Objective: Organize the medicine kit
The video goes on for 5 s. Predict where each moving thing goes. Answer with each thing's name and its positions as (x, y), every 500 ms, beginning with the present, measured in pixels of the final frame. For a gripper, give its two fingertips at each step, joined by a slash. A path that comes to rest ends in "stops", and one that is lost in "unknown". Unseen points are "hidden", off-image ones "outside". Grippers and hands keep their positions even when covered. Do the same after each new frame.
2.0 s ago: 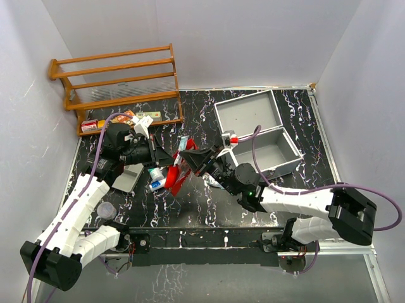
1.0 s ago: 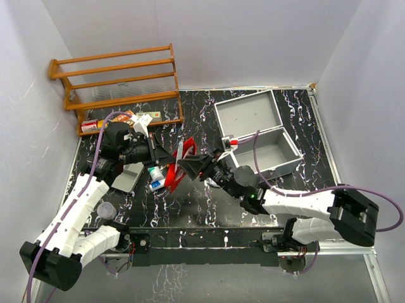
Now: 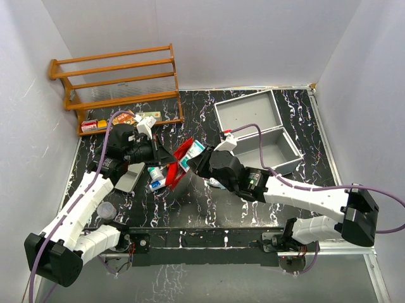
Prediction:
red zip pouch: (180, 164) (177, 162) stops
white and teal sachet: (192, 156) (184, 155) (178, 156) (177, 160) (176, 161) (173, 163) (174, 163) hidden (175, 165) hidden hidden
robot's right gripper: (188, 161)/(191, 161) (185, 159)/(186, 159) (176, 163)/(177, 163) (174, 166)/(175, 166) (174, 167)/(176, 168) (168, 164)/(170, 164) (172, 163)/(173, 163) (174, 162)/(177, 163) (172, 157)/(179, 158) (172, 156)/(174, 156) (174, 157)/(175, 157)

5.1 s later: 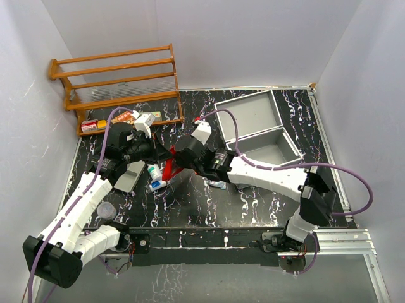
red zip pouch: (176, 160) (176, 160) (172, 158) (166, 154) (158, 148) (158, 146) (158, 145) (158, 145) (158, 145) (163, 143) (178, 144)
white and teal sachet: hidden (177, 163) (173, 159) (167, 152) (159, 145) (158, 143) (158, 142) (158, 142) (158, 142) (164, 141) (180, 143)
clear plastic packet: (216, 180) (216, 180) (216, 180) (216, 180) (216, 180) (216, 180) (216, 180) (216, 180) (216, 180) (213, 175) (200, 153)
robot's left gripper: (173, 154)/(173, 154) (171, 153)/(172, 153) (168, 152)/(169, 152) (156, 150)/(157, 150) (149, 143)/(150, 143) (151, 141)/(151, 141) (150, 140)/(150, 140) (150, 140)/(150, 140) (149, 140)/(150, 140) (154, 139)/(155, 139) (169, 139)/(170, 139)
robot's right gripper: (176, 155)/(177, 155) (182, 155)/(184, 156) (177, 152)/(183, 153) (202, 158)/(214, 159) (210, 179)/(218, 178) (207, 181)/(214, 180) (206, 179)/(213, 177) (209, 177)/(212, 177) (210, 176)/(212, 176) (208, 169)/(210, 169) (197, 148)/(198, 149)

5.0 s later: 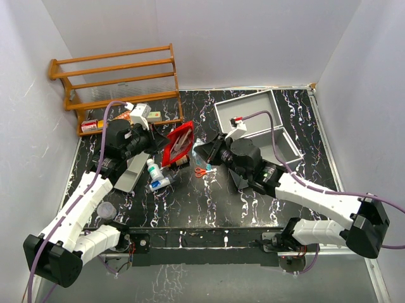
red zip pouch: (178, 145) (183, 146) (186, 141) (186, 140) (187, 139) (186, 139) (185, 146) (188, 160) (187, 172) (184, 177) (182, 177)
white and teal sachet: (181, 143) hidden (188, 145) hidden (192, 136) (190, 138) (189, 144) (191, 158) hidden hidden hidden
clear plastic packet: (199, 151) (184, 141) (183, 132) (185, 137) (184, 142) (183, 147) (183, 154) (185, 164) (185, 176) (185, 179) (183, 180)
robot's left gripper: (170, 139)/(170, 139) (176, 140)/(177, 140) (180, 136)/(180, 136) (179, 135)/(179, 135) (178, 133)/(179, 133) (178, 134)/(178, 134) (179, 140)/(179, 140) (181, 151)/(182, 151) (182, 165)/(182, 165) stops
robot's right gripper: (196, 147)/(197, 147) (184, 135)/(185, 135) (183, 126)/(184, 126) (184, 133)/(185, 133) (182, 142)/(183, 142) (189, 145)/(194, 146) (187, 150)/(192, 151) (190, 163)/(194, 164) (190, 171)/(195, 172) (184, 178)/(188, 178) (184, 181)/(187, 182)

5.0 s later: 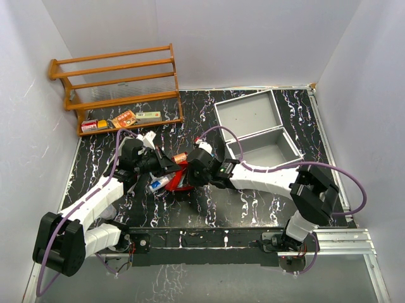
red zip pouch: (182, 177) (181, 177) (182, 171) (182, 165) (175, 160) (176, 160) (176, 160) (181, 163) (187, 167) (187, 173) (186, 175)
white and teal sachet: hidden hidden hidden (187, 162) (178, 157) (179, 158) (180, 158) (184, 161) (190, 166) (189, 172) hidden
clear plastic packet: (183, 180) (184, 179) (183, 173) (181, 167) (174, 162) (174, 162) (174, 162) (178, 165) (184, 169) (185, 173) (185, 175)
small teal packet: hidden hidden hidden hidden hidden (209, 162) (209, 162) (211, 157) (213, 150) (199, 164) (193, 169)
robot's left gripper: (181, 168)/(181, 167) (181, 168)/(181, 168) (181, 164)/(182, 164) (179, 158)/(179, 158) (168, 154)/(168, 153) (168, 153)/(168, 153) (169, 154)/(169, 154) (172, 156)/(172, 156) (179, 161)/(179, 160) (180, 166)/(180, 165) (180, 167)/(180, 167)
robot's right gripper: (184, 181)/(187, 182) (186, 176)/(188, 177) (189, 166)/(194, 167) (192, 164)/(203, 167) (203, 160)/(214, 164) (206, 159)/(216, 159) (208, 162)/(213, 161) (211, 161)/(213, 161) (211, 152)/(214, 153) (194, 165)/(196, 165) (190, 166)/(193, 167)

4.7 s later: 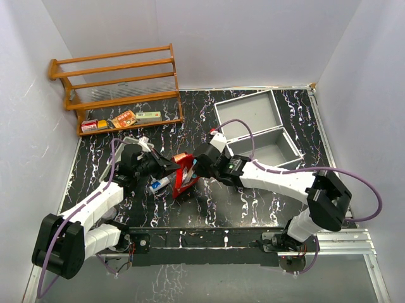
red zip pouch: (187, 175) (186, 176) (186, 177) (187, 176) (186, 176) (186, 176) (186, 175) (185, 175) (182, 172) (178, 162) (172, 159)
white and teal sachet: (189, 174) hidden hidden hidden (189, 175) (189, 175) (190, 174) (189, 174) (186, 170) (181, 160) (174, 156)
clear plastic packet: (185, 175) (185, 176) (185, 177) (185, 177) (185, 177) (185, 177) (185, 177) (184, 176) (181, 173) (176, 163) (171, 159)
robot's left gripper: (180, 166)/(180, 166) (180, 168)/(180, 167) (180, 168)/(180, 167) (180, 168)/(180, 168) (180, 169)/(180, 168) (181, 168)/(181, 168) (181, 169)/(181, 168) (179, 168)/(179, 167) (176, 165)/(177, 165) (169, 155)/(169, 155) (162, 153)/(162, 153)
robot's right gripper: (194, 168)/(196, 168) (189, 166)/(192, 166) (188, 163)/(195, 165) (198, 163)/(206, 165) (196, 163)/(204, 164) (195, 163)/(203, 164) (200, 172)/(201, 173) (196, 169)/(202, 170) (203, 163)/(211, 164) (199, 169)/(205, 170) (194, 169)/(199, 170)

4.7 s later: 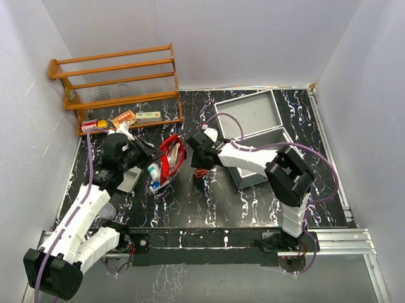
red zip pouch: (172, 158) (173, 159) (173, 160) (174, 160) (175, 160) (176, 160) (177, 160) (183, 166) (188, 169) (188, 170) (185, 173)
white and teal sachet: (174, 156) (174, 157) (175, 157) (176, 157) (178, 157) (178, 157) (180, 158) (186, 164) (191, 168) hidden hidden
clear plastic packet: (171, 159) (171, 160) (172, 160) (173, 160) (173, 160) (174, 160) (175, 161) (181, 166) (186, 169) (187, 172) (187, 175)
orange-handled scissors: (204, 172) (206, 173) (208, 175) (211, 176) (214, 177) (215, 177) (214, 177) (214, 168) (208, 162) (197, 162) (189, 166)
robot's left gripper: (163, 152)/(164, 152) (162, 153)/(162, 153) (164, 153)/(164, 153) (165, 153)/(165, 153) (166, 153)/(167, 153) (167, 153)/(167, 153) (168, 154)/(168, 154) (175, 159)/(175, 159) (180, 160)/(181, 160) stops
robot's right gripper: (195, 166)/(200, 167) (193, 170)/(200, 171) (201, 178)/(208, 177) (209, 176)/(215, 175) (214, 180)/(219, 180) (215, 180)/(218, 180) (214, 179)/(216, 179) (217, 171)/(219, 171) (207, 160)/(209, 160) (194, 161)/(195, 162) (186, 167)/(187, 167)

